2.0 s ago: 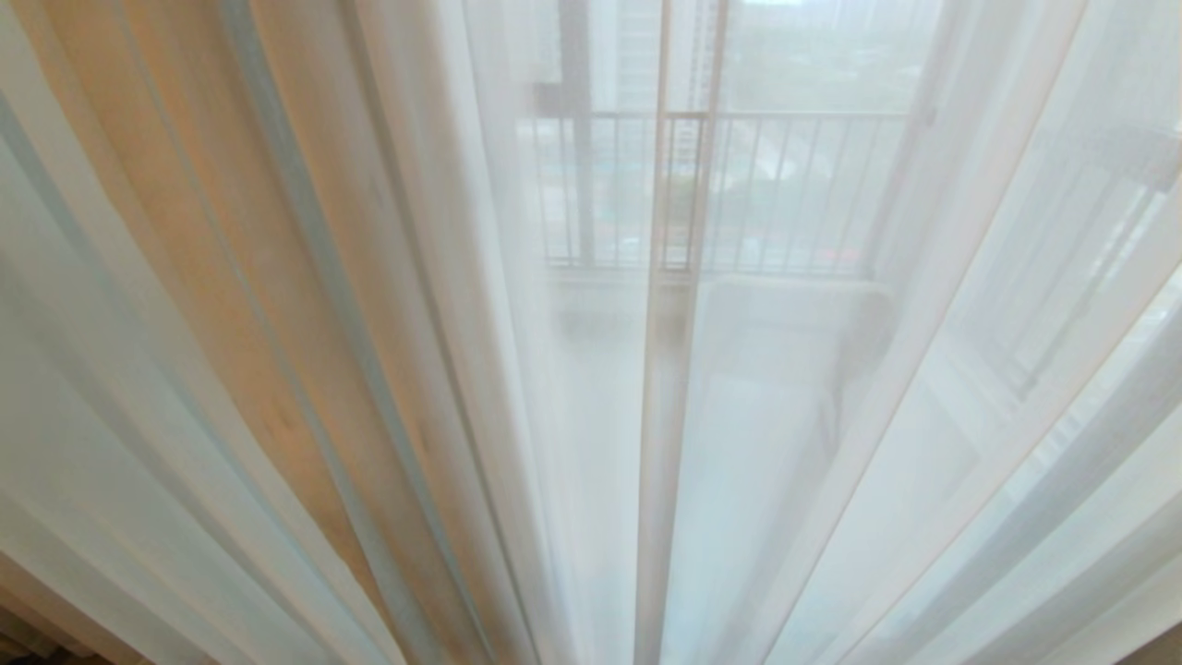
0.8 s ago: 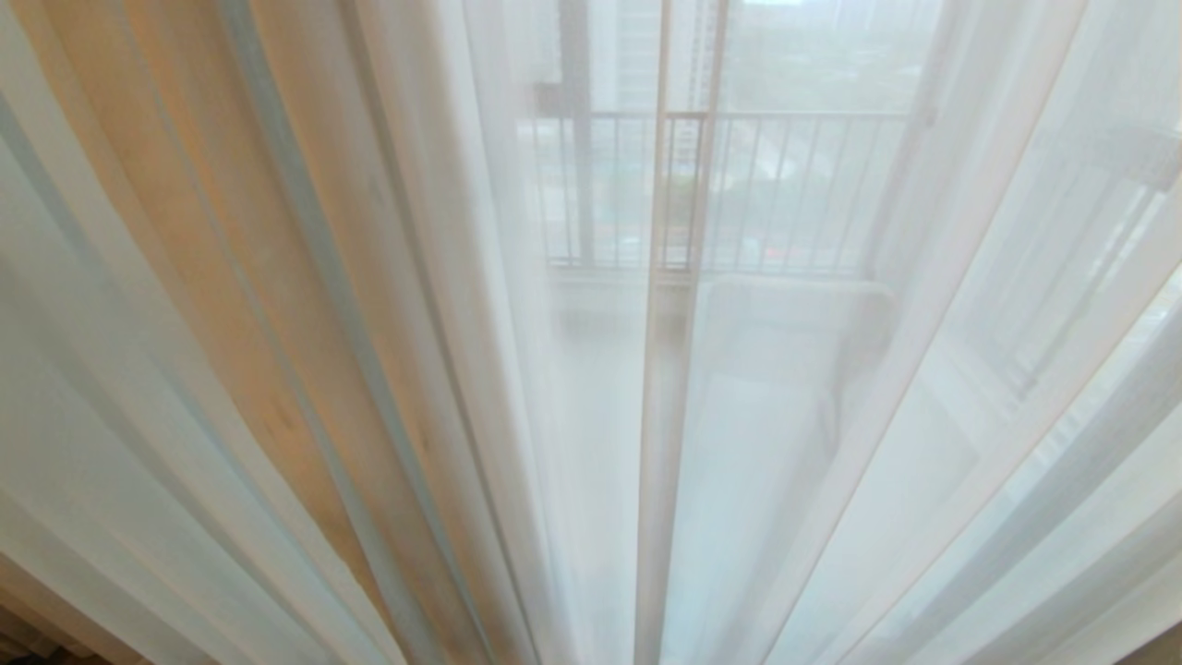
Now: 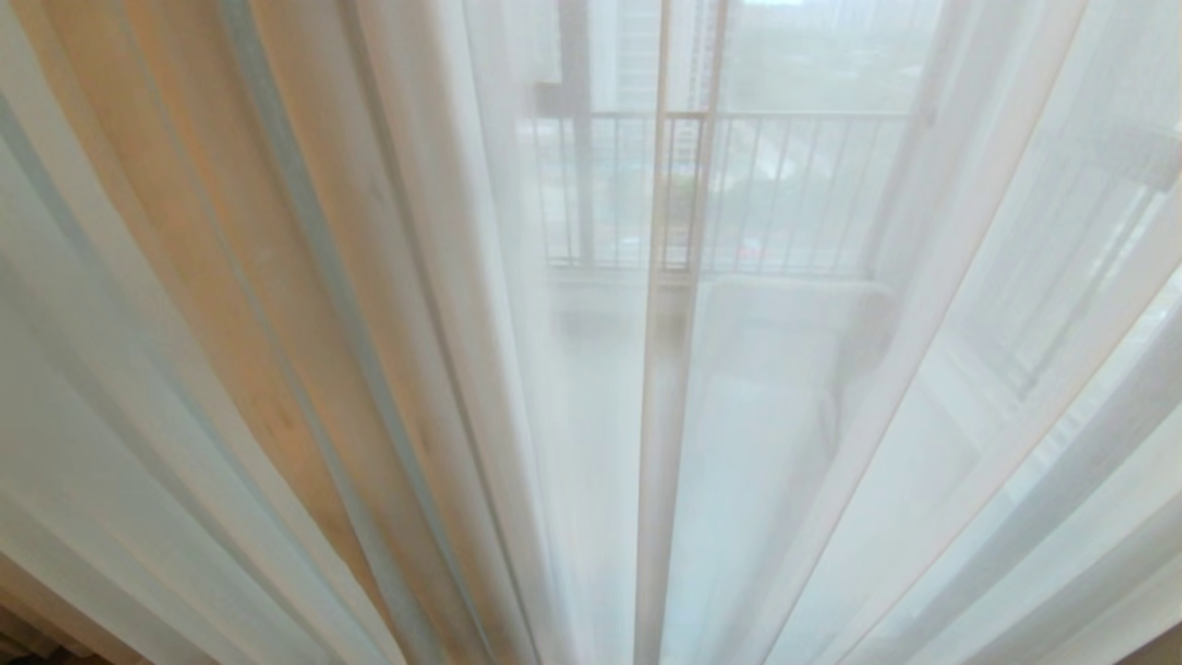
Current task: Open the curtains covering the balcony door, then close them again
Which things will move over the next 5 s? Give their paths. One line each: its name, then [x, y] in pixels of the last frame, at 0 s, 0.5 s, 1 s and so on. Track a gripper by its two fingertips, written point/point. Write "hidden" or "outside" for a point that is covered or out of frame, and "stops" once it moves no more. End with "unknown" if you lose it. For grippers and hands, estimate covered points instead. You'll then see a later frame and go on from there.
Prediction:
robot's left gripper: outside outside outside outside outside outside outside outside outside outside outside/[1, 338]

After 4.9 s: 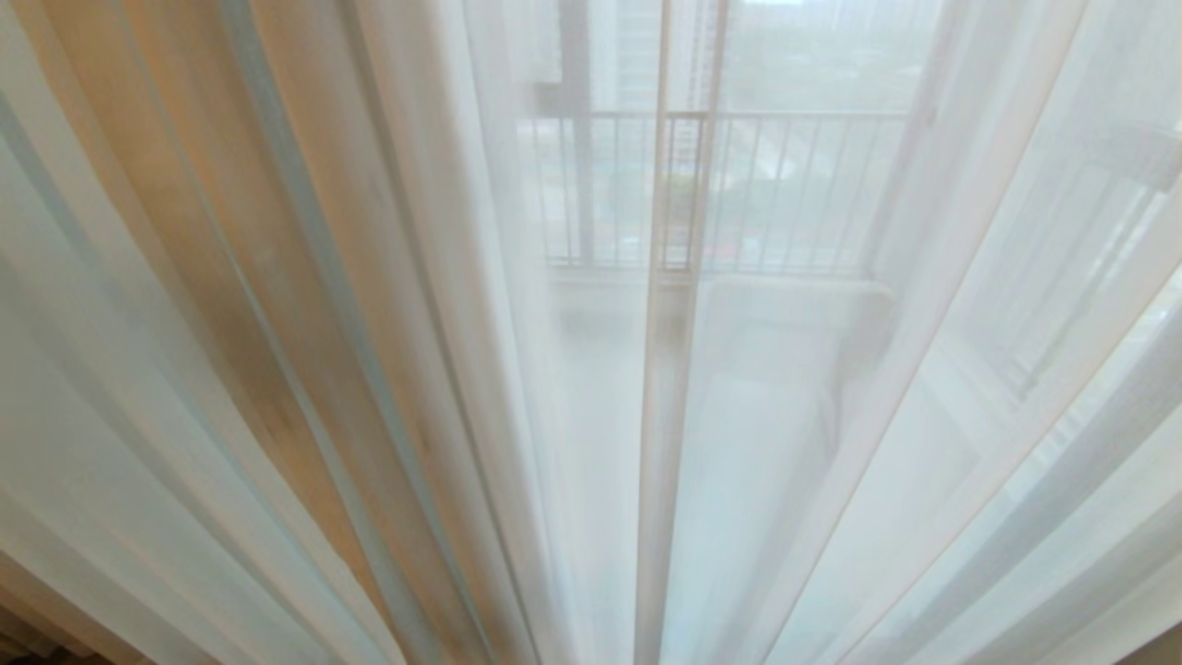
robot's left gripper: outside outside/[57, 227] outside/[121, 138] [34, 110]/[178, 95] [81, 123]/[218, 111] [96, 123]/[230, 111] [108, 126]/[239, 114] [135, 118]/[219, 110] [172, 110]/[176, 109] [133, 66]/[137, 65] [126, 112]/[130, 111]

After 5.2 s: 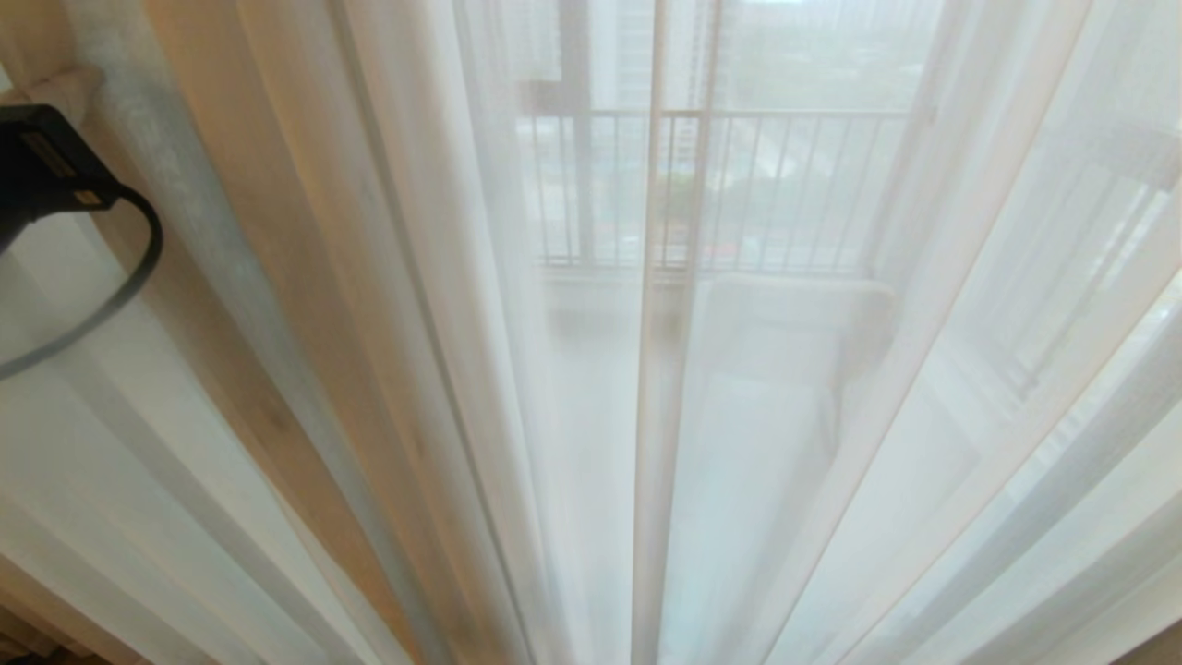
white sheer curtain: [188, 360] [188, 360] [188, 360] [190, 360] [193, 360] [196, 360] [208, 356] [224, 345] [247, 334] [272, 324] [296, 314]
robot's left gripper: [122, 112]/[127, 112] [117, 111]/[122, 111] [103, 103]/[108, 102] [92, 95]/[97, 95] [90, 90]/[95, 90] [99, 93]/[104, 93] [108, 97]/[113, 97] [109, 97]/[113, 96] [109, 89]/[114, 88] stops

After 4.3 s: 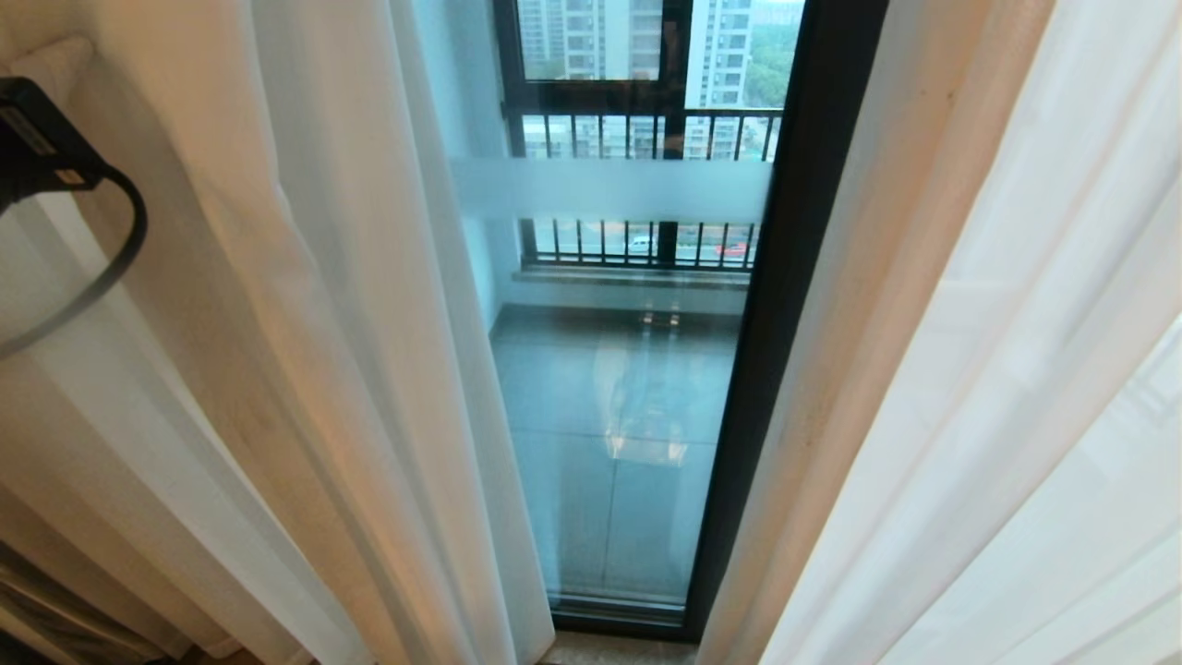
white sheer curtain: [260, 329] [285, 319] [309, 309] [333, 299] [348, 294] [363, 289] [347, 287] [334, 285] [330, 284] [311, 284] [276, 298]
robot's left gripper: [110, 88]/[115, 87] [116, 87]/[121, 87] [116, 88]/[121, 87] [117, 88]/[121, 88] [116, 87]/[121, 86] [117, 89]/[122, 88] [118, 85]/[123, 85] [119, 48]/[124, 47] outside outside outside

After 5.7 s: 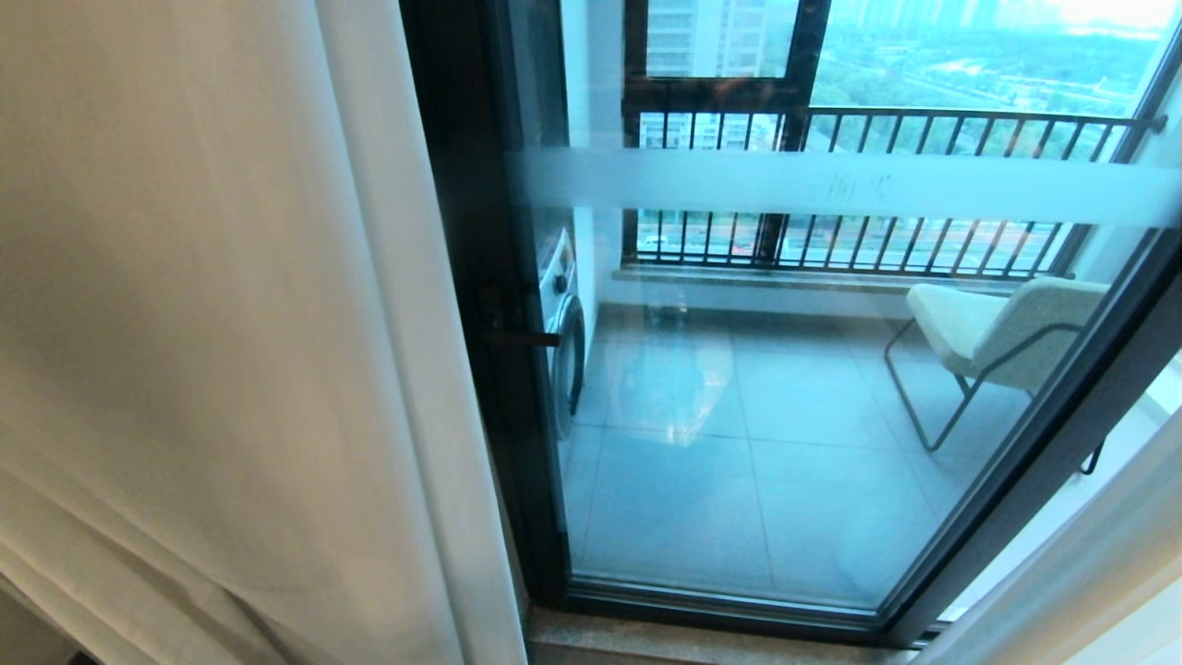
white sheer curtain: [236, 338] [209, 357] [179, 377] [145, 397] [135, 396] [144, 380] [152, 372] [157, 369] stops

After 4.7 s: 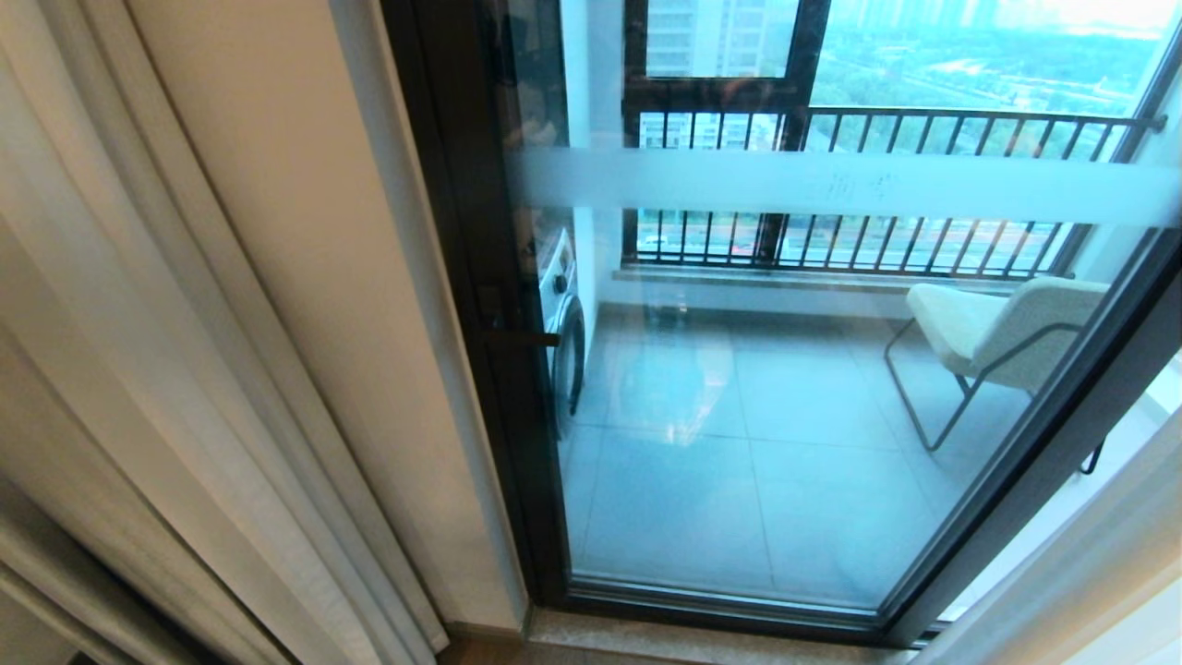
robot's left gripper: outside outside outside [88, 512]/[93, 512] [110, 645]/[114, 646] outside outside stops

